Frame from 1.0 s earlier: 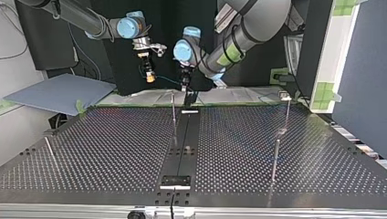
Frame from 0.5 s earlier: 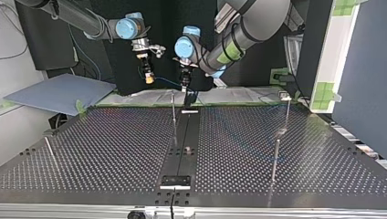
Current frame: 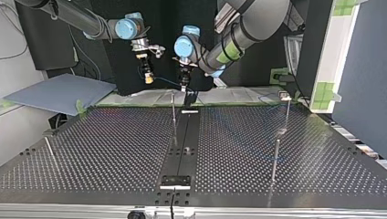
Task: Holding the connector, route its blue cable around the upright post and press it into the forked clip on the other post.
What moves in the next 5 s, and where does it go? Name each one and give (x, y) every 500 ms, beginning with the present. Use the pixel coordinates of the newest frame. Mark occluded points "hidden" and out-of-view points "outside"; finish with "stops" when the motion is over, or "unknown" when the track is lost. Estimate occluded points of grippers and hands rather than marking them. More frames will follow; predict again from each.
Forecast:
blue cable with connector: (227, 130) (226, 127) (224, 124) (223, 120) (220, 119) (218, 118) (217, 118) (216, 119) (215, 121) stops
robot's left gripper: (183, 90) (182, 90) (181, 90) (183, 91) (187, 93) (187, 96) (188, 98) (188, 103) (191, 108) (186, 107) (182, 101)
robot's right gripper: (150, 79) (148, 79) (144, 83) (141, 87) (138, 89) (136, 90) (135, 91) (134, 92) (130, 95) stops

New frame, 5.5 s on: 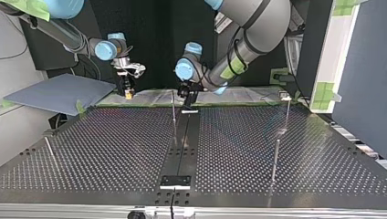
robot's left gripper: (182, 100) (178, 92) (176, 90) (175, 90) (175, 90) (173, 87) (173, 87) (185, 91) (191, 87) (197, 84) (204, 75)

